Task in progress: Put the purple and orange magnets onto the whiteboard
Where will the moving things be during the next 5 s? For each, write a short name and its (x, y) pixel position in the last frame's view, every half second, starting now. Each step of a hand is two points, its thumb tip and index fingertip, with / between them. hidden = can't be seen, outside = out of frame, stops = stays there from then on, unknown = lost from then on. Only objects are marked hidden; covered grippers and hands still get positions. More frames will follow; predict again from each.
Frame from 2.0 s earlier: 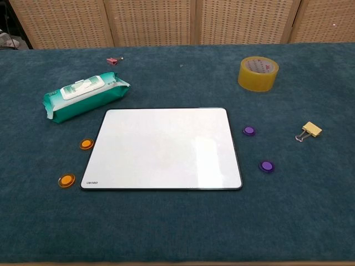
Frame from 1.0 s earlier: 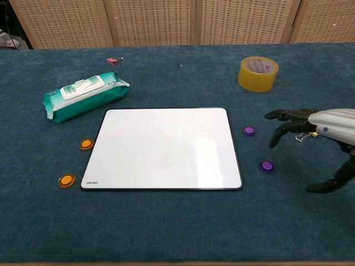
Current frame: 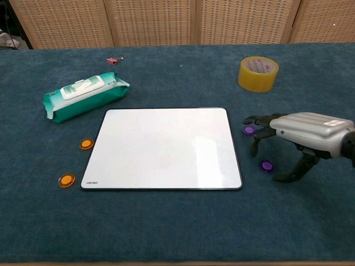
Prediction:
purple magnet: (267, 166) (267, 166) (266, 165) (225, 156) (178, 167) stops
right robot hand: (274, 178)/(254, 155) (272, 176)/(257, 158) (270, 172)/(260, 161) (230, 163)/(216, 151) (183, 175)/(171, 163) (185, 172)/(169, 156) (200, 156)/(169, 117) (239, 140)/(216, 112) (255, 138)/(237, 119) (254, 140)/(241, 125) (249, 139)/(241, 127)

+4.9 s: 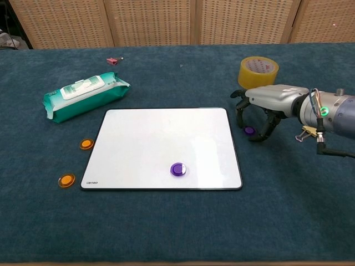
purple magnet: (249, 131) (249, 130) (228, 132) (193, 141) (177, 149) stops
left robot hand: outside outside outside outside outside outside outside outside outside (2, 186)/(40, 134) (31, 194)/(63, 150)
right robot hand: (250, 139)/(241, 127) (248, 137)/(242, 127) (228, 139)/(221, 129) (193, 149)/(185, 139) (176, 157)/(169, 147) (177, 157)/(170, 147) (179, 156)/(170, 145) (191, 127)/(173, 110) (287, 112)/(253, 54) outside outside

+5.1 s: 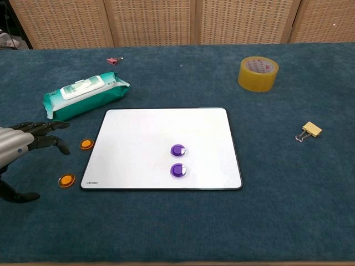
orange magnet: (67, 180) (67, 180) (66, 180) (65, 179) (64, 174) (83, 164) (117, 162) (115, 168) (114, 171) stops
left robot hand: (38, 196)/(68, 154) (54, 193)/(76, 165) (62, 192)/(80, 171) (61, 189)/(76, 173) (60, 183)/(73, 169) (78, 173)/(92, 159) (113, 171)/(126, 157) (111, 177)/(123, 163) (109, 180)/(124, 162) (89, 154)/(105, 133) (70, 133)/(83, 114)

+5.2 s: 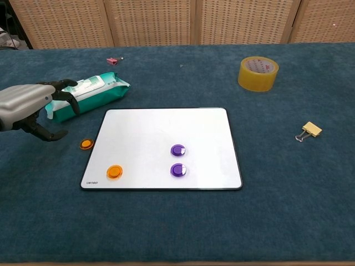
orange magnet: (87, 144) (87, 144) (87, 144) (87, 144) (85, 143) (89, 139) (105, 139) (117, 149) (116, 151) (116, 153) (116, 155)
left robot hand: (67, 132)/(78, 114) (76, 145)/(87, 127) (79, 152)/(90, 137) (83, 152)/(95, 137) (82, 151)/(91, 138) (86, 147)/(96, 134) (102, 147)/(113, 135) (113, 157)/(124, 145) (112, 159)/(123, 147) (113, 161)/(123, 147) (111, 159)/(125, 138)

